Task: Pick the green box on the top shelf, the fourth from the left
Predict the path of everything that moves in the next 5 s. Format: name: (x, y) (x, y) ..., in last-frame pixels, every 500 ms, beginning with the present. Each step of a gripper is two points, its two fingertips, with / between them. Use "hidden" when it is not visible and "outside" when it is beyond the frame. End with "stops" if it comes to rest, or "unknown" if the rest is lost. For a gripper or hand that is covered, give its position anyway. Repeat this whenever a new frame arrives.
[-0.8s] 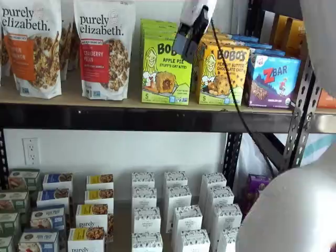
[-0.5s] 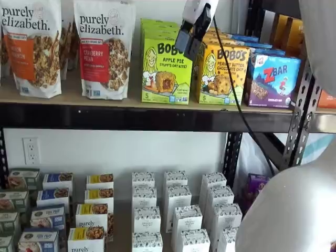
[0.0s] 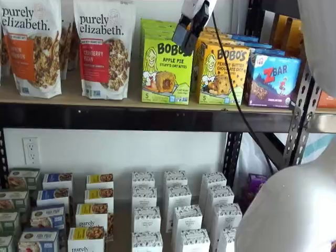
robot gripper: (186, 54)/(176, 43) (175, 48)/(169, 34) (174, 45)/(169, 29) (175, 49)/(170, 33) (176, 54)/(171, 36) (175, 60)/(171, 38) (175, 65)/(172, 40) (174, 65)/(171, 41) (172, 64)/(171, 42) (172, 64)/(171, 43) (174, 64)/(173, 44)

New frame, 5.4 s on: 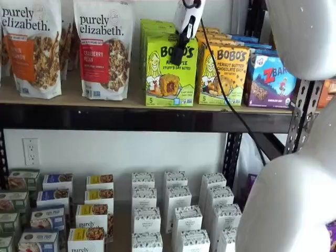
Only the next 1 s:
green Bobo's apple pie box: (171, 71) (179, 77) (187, 82)
robot gripper: (175, 64)/(174, 45) (184, 69)/(182, 50) (192, 73)/(190, 55)

